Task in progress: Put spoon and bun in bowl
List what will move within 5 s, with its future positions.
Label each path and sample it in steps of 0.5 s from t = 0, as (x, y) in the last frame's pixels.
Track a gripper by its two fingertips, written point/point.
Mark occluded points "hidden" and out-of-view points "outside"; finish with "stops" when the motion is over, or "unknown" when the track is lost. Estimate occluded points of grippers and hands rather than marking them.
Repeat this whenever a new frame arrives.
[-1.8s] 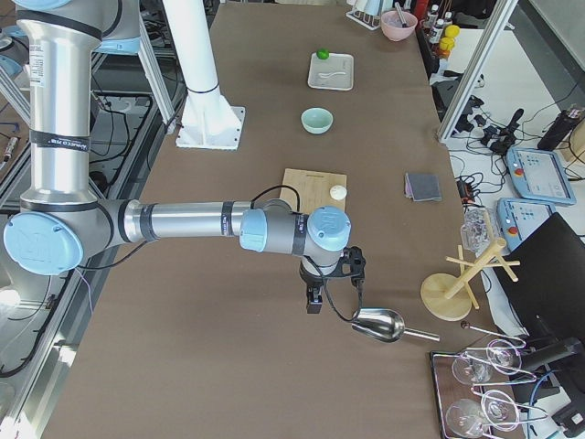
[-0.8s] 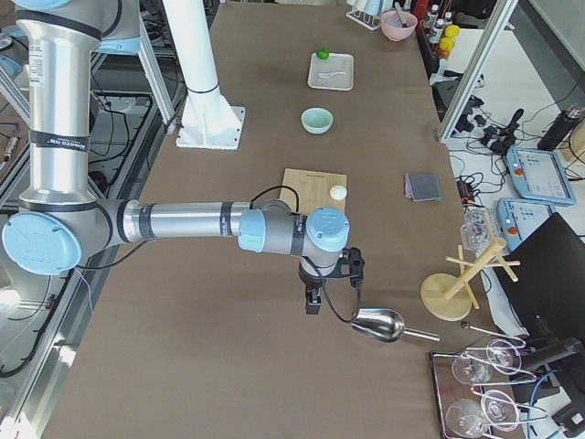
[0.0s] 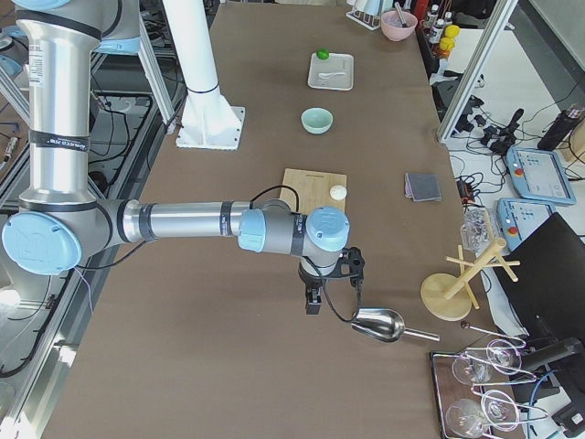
left gripper: (312, 314)/(314, 308) (316, 309)/(317, 304) (320, 304)/(322, 298) (326, 298)/(328, 292) (336, 281)/(337, 275) (346, 263)/(347, 257) (353, 249)/(354, 242) (355, 239)/(356, 232) (358, 230)/(359, 223) (355, 222)/(355, 215) (349, 213)/(349, 204)
right gripper: outside outside outside (343, 19)/(343, 16) (342, 35)/(342, 32) (341, 53)/(341, 49) (339, 66)/(339, 62) (338, 71)/(338, 67) (337, 76)/(337, 72) (338, 75)/(338, 71) (341, 72)/(341, 69)

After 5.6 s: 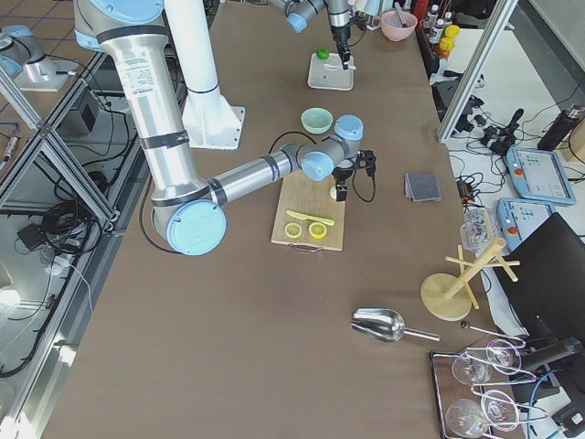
white bun: (338, 192) (338, 192) (338, 192) (339, 191) (344, 187) (350, 172) (348, 154) (346, 136) (336, 126) (323, 119) (310, 112)
white spoon: (338, 67) (335, 74) (332, 81) (329, 88) (329, 95) (326, 101) hidden hidden hidden hidden (324, 119)
left gripper: (341, 201)/(341, 192) (341, 201)/(341, 192) (340, 201)/(340, 191) (341, 199)/(341, 190) (345, 191)/(345, 183) (351, 176)/(351, 169) (348, 158)/(349, 150) (346, 139)/(346, 132) (336, 129)/(337, 121) (322, 121)/(324, 115) (309, 114)/(311, 108)
right gripper: (346, 69)/(346, 66) (343, 77)/(343, 73) (340, 84)/(340, 81) (337, 92)/(337, 88) (337, 98)/(337, 94) (335, 103)/(335, 99) (336, 100)/(336, 97) (337, 98)/(337, 94) (342, 86)/(341, 82) (348, 70)/(347, 66) (354, 54)/(352, 50)

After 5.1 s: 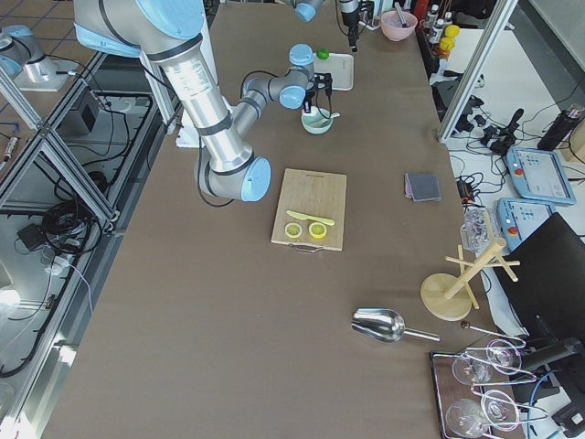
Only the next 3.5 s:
left gripper: (307, 113)/(310, 107) (313, 119)/(315, 112) (320, 137)/(321, 130) (329, 179)/(332, 173) (331, 230)/(334, 224) (328, 286)/(332, 280) (324, 323)/(328, 316) (319, 327)/(323, 319)
right gripper: (355, 52)/(353, 48) (354, 52)/(352, 48) (351, 46)/(349, 43) (346, 28)/(344, 24) outside outside outside outside

